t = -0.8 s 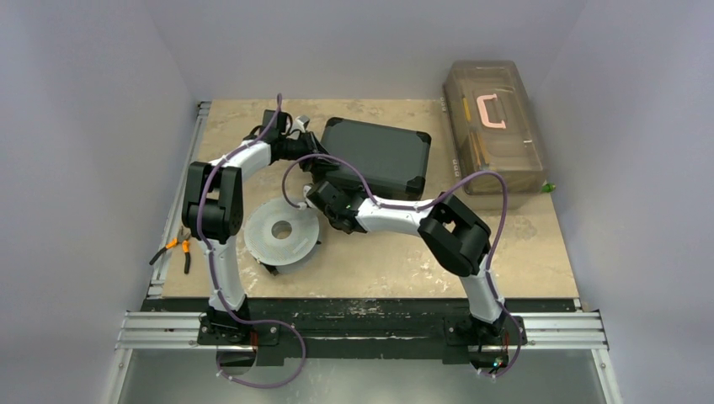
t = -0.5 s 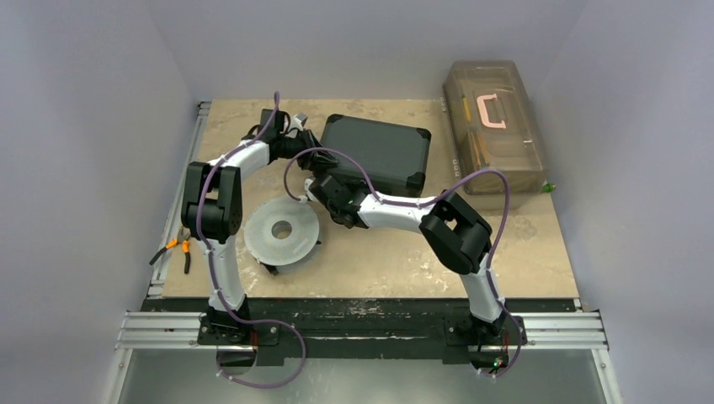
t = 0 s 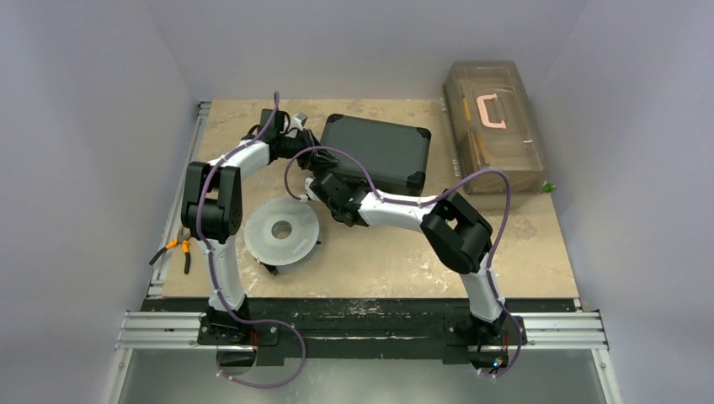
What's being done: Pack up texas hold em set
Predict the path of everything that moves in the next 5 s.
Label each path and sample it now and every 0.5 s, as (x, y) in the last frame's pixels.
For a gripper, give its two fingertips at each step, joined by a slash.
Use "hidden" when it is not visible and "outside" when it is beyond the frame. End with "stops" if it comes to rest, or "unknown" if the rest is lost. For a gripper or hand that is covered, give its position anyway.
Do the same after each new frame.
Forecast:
robot's right gripper: (362, 182)/(362, 178) (361, 182)/(362, 177) (363, 177)/(363, 177) (373, 166)/(379, 159) (368, 205)/(369, 205) (362, 199)/(362, 199) (359, 195)/(359, 195) (357, 193)/(357, 193) (352, 175)/(352, 175) (361, 186)/(361, 186) (365, 196)/(365, 196)

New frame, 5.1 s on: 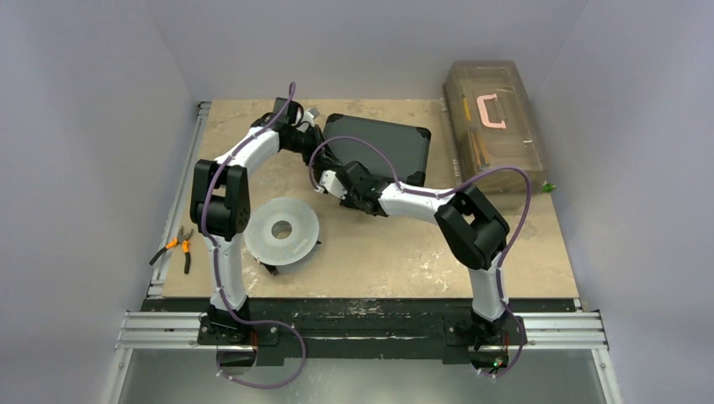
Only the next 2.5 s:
robot's left gripper: (341, 166)/(341, 166) (340, 165)/(340, 165) (340, 165)/(340, 165) (332, 167)/(341, 161) (288, 137)/(312, 138) (223, 159)/(257, 168)
robot's right gripper: (365, 196)/(365, 196) (355, 193)/(355, 193) (355, 194)/(355, 194) (367, 175)/(367, 175) (434, 169)/(475, 162) (539, 168)/(584, 175)

